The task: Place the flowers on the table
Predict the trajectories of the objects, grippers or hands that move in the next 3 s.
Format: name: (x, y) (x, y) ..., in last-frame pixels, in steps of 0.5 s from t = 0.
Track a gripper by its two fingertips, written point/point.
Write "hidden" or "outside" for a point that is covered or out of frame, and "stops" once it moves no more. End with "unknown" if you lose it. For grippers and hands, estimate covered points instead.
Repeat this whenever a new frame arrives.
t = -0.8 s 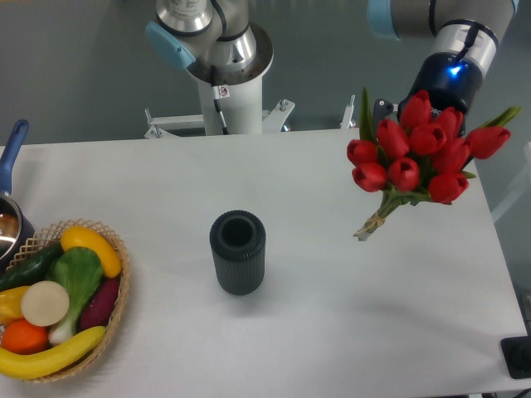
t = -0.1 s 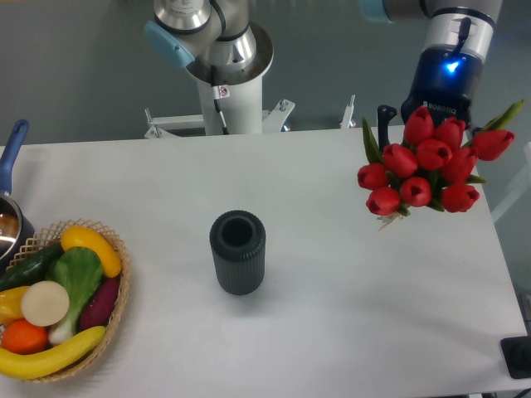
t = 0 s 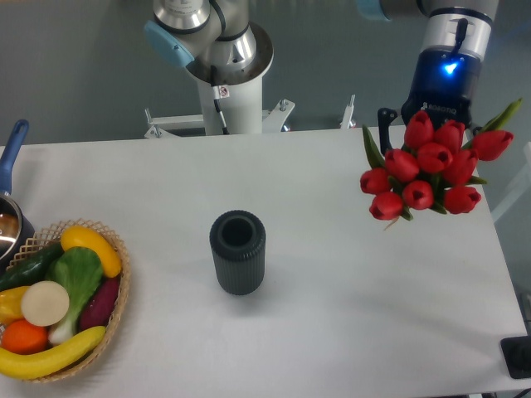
red tulip bouquet: (430, 169) (393, 214) (376, 249) (373, 269) (368, 288) (363, 307) (361, 315)
gripper: (434, 198)/(396, 190) (409, 232)/(373, 225) (404, 254)/(373, 246) (400, 262)/(374, 252) (389, 275)/(367, 263) (394, 286)/(353, 264) (436, 282)/(385, 267)

